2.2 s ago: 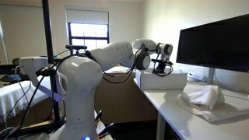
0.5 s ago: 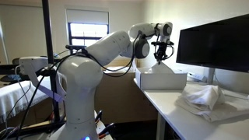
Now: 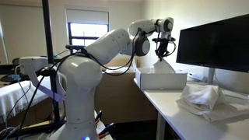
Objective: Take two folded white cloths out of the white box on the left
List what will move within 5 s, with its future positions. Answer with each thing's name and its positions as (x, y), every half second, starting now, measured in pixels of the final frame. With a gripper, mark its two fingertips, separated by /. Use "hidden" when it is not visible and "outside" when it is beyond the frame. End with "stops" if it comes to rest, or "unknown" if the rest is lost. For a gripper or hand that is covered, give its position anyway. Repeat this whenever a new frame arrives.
white cloth: (162, 70) (163, 67) (168, 62) (176, 58) (183, 56) (198, 59) (204, 64) (210, 71) (214, 76) (213, 77) (214, 78)
gripper: (160, 61)/(159, 61) (162, 57)/(161, 57) (168, 51)/(166, 51) (174, 46)/(173, 46) (185, 44)/(184, 44) (202, 43)/(200, 43) (216, 45)/(214, 45) (221, 56)/(219, 56) (214, 56)/(212, 56) (211, 58)/(209, 57) (212, 60)/(210, 59)

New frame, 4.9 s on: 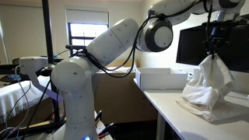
white cloth: (214, 78) (216, 78) (216, 79) (217, 80) (217, 81) (217, 81) (218, 82) (218, 86) (217, 93) stops
gripper: (212, 60)/(210, 59) (216, 59)/(213, 59) (218, 59)/(215, 59) (217, 61)/(214, 60) (215, 63)/(213, 63) (212, 64)/(210, 63) (216, 66)/(213, 65) (219, 66)/(212, 64) (228, 64)/(210, 60) (237, 61)/(214, 56) (247, 51)/(220, 48)

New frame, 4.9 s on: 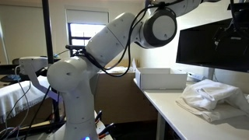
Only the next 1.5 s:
gripper: (244, 54)/(218, 51) outside/(222, 42) (243, 42)/(216, 41) (229, 44)/(205, 41)

